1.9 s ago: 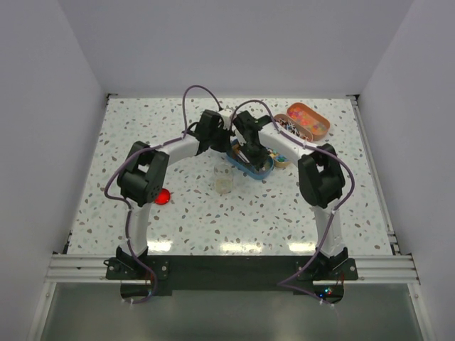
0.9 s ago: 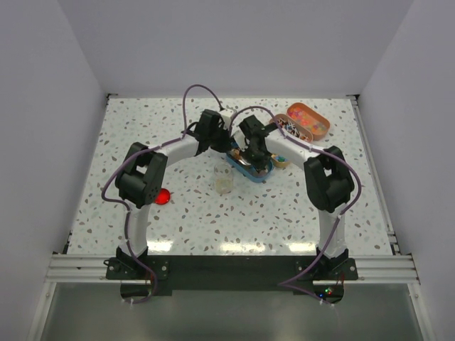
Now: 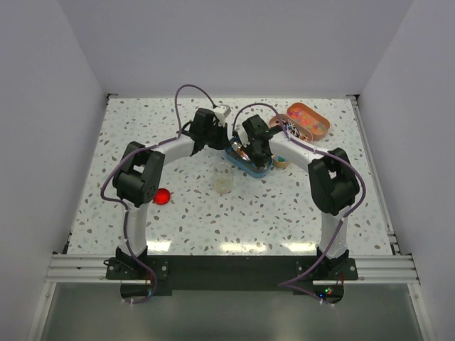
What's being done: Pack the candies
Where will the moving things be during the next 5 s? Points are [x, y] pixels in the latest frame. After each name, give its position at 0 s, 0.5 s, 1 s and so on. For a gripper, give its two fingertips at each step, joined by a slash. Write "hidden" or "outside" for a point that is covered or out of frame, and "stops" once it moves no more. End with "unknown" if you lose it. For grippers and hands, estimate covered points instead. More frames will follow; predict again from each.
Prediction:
metal scoop: [243, 151] [243, 151] [243, 152] [242, 152] [244, 151] [249, 147] [252, 146] [241, 160] [230, 168] hidden hidden
robot's left gripper: [229, 144]/[230, 144] [228, 143]/[229, 144] [230, 144]/[231, 144] [229, 144]/[230, 145] [230, 141]/[234, 142] [214, 132]/[225, 133] [179, 119]/[202, 121] [148, 129]/[175, 130] [138, 130]/[166, 132] stops
robot's right gripper: [258, 165]/[259, 164] [256, 166]/[257, 165] [259, 166]/[260, 165] [260, 167]/[261, 165] [262, 168]/[263, 166] [263, 165]/[264, 163] [270, 161]/[271, 159] [269, 170]/[270, 168] [258, 174]/[258, 172] [257, 175]/[257, 172] [262, 173]/[262, 170]

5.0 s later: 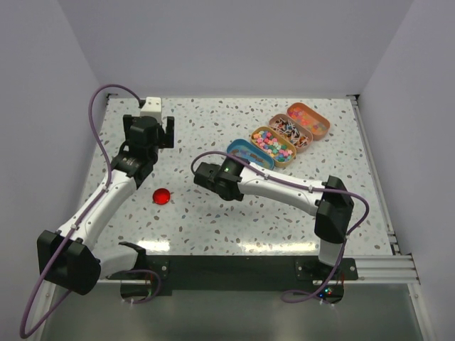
metal scoop: hidden hidden hidden [247, 168] [244, 166] [243, 165] [244, 163] [245, 158] [253, 145] [275, 130] [288, 143]
robot's left gripper: [137, 130]/[165, 132] [137, 130]/[165, 132] [139, 130]/[166, 132] [176, 130]/[198, 136] [213, 140]/[224, 146] [224, 148]/[231, 151] [226, 150]/[230, 151] [226, 152]/[230, 153] [214, 124]/[225, 124] [228, 119]/[241, 120] [249, 127]/[260, 131]
robot's right gripper: [262, 172]/[262, 170] [263, 171]/[263, 169] [264, 170]/[264, 168] [270, 177]/[271, 175] [262, 178]/[263, 177] [258, 178]/[259, 176] [259, 175]/[260, 173] [259, 171]/[260, 169] [266, 144]/[267, 142] [286, 134]/[287, 132] [299, 147]/[300, 146]

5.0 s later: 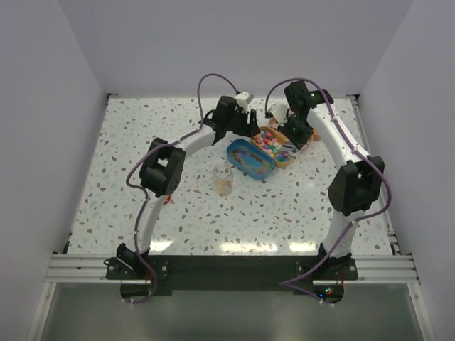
metal scoop: [289, 145] [292, 146] [291, 147] [288, 148] [279, 147] [276, 146] [274, 145] stops
robot's left gripper: [248, 128]/[260, 131] [251, 130]/[258, 132] [253, 131]/[258, 133] [253, 133]/[258, 135] [253, 134]/[258, 135] [252, 132]/[257, 134] [251, 132]/[255, 133] [250, 133]/[254, 134] [250, 134]/[254, 135] [248, 134]/[254, 135] [243, 123]/[252, 125]
robot's right gripper: [299, 148]/[301, 146] [301, 150]/[302, 148] [299, 150]/[300, 148] [297, 151]/[297, 149] [290, 153]/[290, 151] [287, 151]/[288, 150] [286, 154]/[287, 152] [284, 154]/[285, 153] stops

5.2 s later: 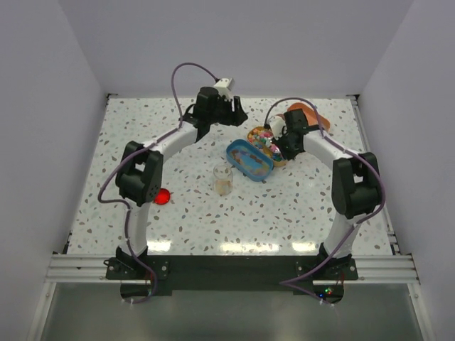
metal scoop: [272, 143] [270, 140] [262, 131] [252, 136] [241, 159] [237, 169] [233, 171] [231, 172] [230, 173] [228, 175] [227, 176]
robot's left gripper: [235, 115]/[247, 117] [207, 116]/[224, 119] [177, 132]/[200, 136] [164, 135]/[189, 139] [146, 134]/[173, 135] [142, 134]/[169, 134] stops
robot's right gripper: [285, 157]/[286, 155] [282, 155]/[284, 154] [284, 144]/[286, 142] [271, 150]/[272, 148] [267, 170]/[267, 168] [262, 176]/[262, 174] [259, 175]/[259, 173] stops

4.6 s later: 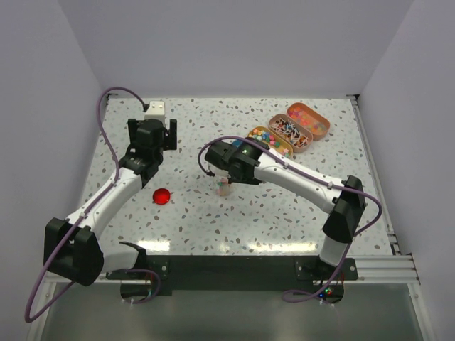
metal scoop: [227, 175] [227, 177] [228, 175] [231, 170] [236, 161] [236, 164] [237, 163] [241, 157] [265, 140] [281, 148] [286, 151]
robot's left gripper: [141, 134]/[167, 134] [141, 134]/[168, 134] [141, 134]/[168, 134] [156, 133]/[181, 137] [197, 136]/[217, 149] [204, 140]/[222, 154] [202, 140]/[221, 153] [200, 140]/[219, 151] [202, 120]/[220, 125] [234, 123]/[248, 128] [243, 129]/[254, 133]
robot's right gripper: [261, 173]/[261, 171] [261, 172]/[261, 170] [260, 172]/[261, 170] [271, 169]/[271, 167] [259, 172]/[260, 170] [254, 174]/[255, 172] [252, 170]/[253, 168] [255, 162]/[256, 160] [275, 146]/[277, 145] [288, 152]/[290, 151] [289, 153]/[291, 153]

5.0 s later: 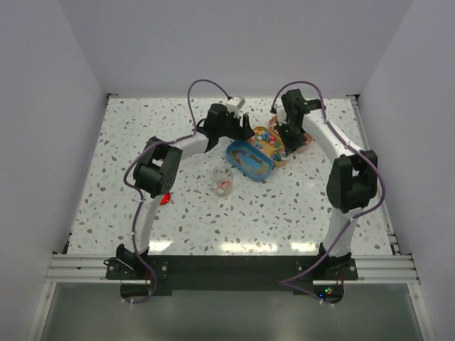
metal scoop: [286, 151] [288, 150] [283, 146] [277, 142] [272, 141] [269, 142] stops
robot's left gripper: [243, 129]/[254, 133] [246, 133]/[254, 136] [249, 134]/[254, 136] [250, 134]/[255, 136] [250, 135]/[255, 137] [250, 134]/[255, 136] [250, 134]/[255, 136] [249, 133]/[256, 136] [246, 131]/[257, 135] [247, 124]/[259, 128] [247, 127]/[259, 130]
robot's right gripper: [289, 153]/[290, 153] [292, 151]/[293, 151] [285, 146]/[287, 145] [283, 146]/[284, 145] [280, 145]/[281, 143] [278, 148]/[279, 146] [275, 149]/[276, 148] stops

